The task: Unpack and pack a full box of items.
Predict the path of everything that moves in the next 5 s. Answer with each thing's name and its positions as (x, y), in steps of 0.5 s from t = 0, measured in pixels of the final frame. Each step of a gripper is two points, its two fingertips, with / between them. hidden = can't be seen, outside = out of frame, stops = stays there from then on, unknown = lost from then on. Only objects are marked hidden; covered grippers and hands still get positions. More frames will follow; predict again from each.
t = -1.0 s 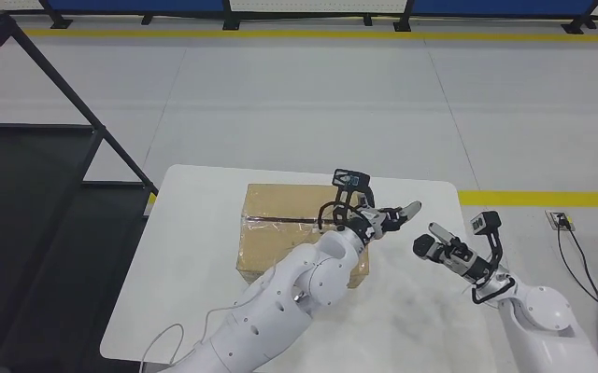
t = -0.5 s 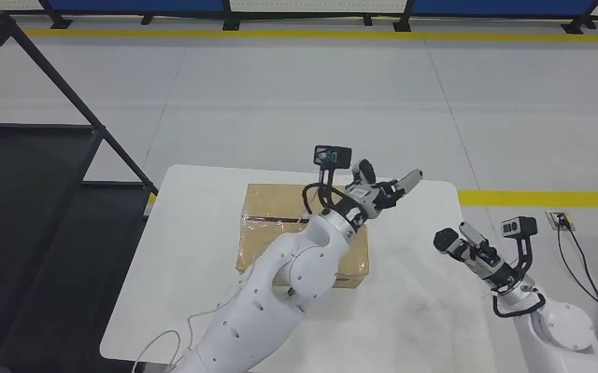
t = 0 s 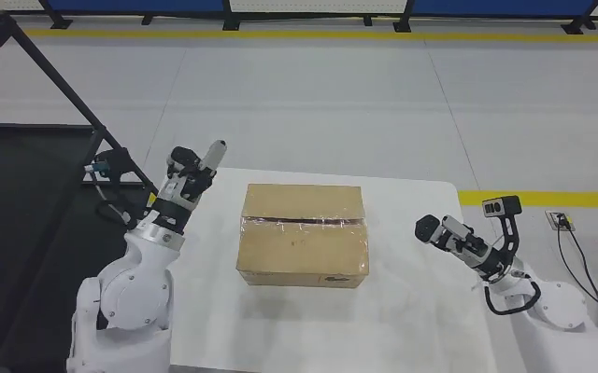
robot's left gripper: (188, 153)/(224, 144) (128, 210)/(147, 191) (124, 216)/(139, 195) (120, 218)/(133, 197) (118, 223)/(129, 201) (111, 232)/(119, 210) (121, 238)/(129, 218) (127, 242)/(134, 223) (135, 239)/(144, 222) (153, 230)/(166, 216) (160, 228)/(175, 213)
robot's right gripper: (448, 219)/(418, 222) (368, 202)/(362, 218) (335, 202)/(342, 217) (317, 200)/(328, 219) (287, 201)/(303, 221) (259, 202)/(279, 224) (238, 195)/(259, 223) (221, 196)/(242, 224) (246, 192)/(262, 221) (280, 194)/(292, 222) (311, 192)/(321, 219)

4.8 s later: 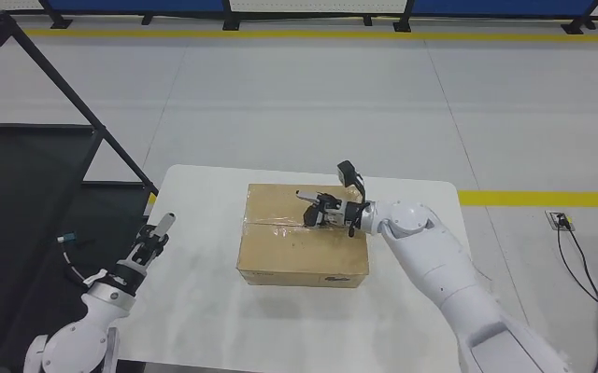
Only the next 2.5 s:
robot's left gripper: (157, 229)/(172, 214) (165, 226)/(180, 212) (166, 224)/(180, 209) (165, 224)/(180, 209) (168, 224)/(184, 209) (171, 218)/(188, 202)
robot's right gripper: (299, 190)/(308, 216) (336, 201)/(342, 226) (357, 195)/(362, 223) (365, 192)/(367, 222) (362, 195)/(364, 227) (377, 186)/(373, 220)

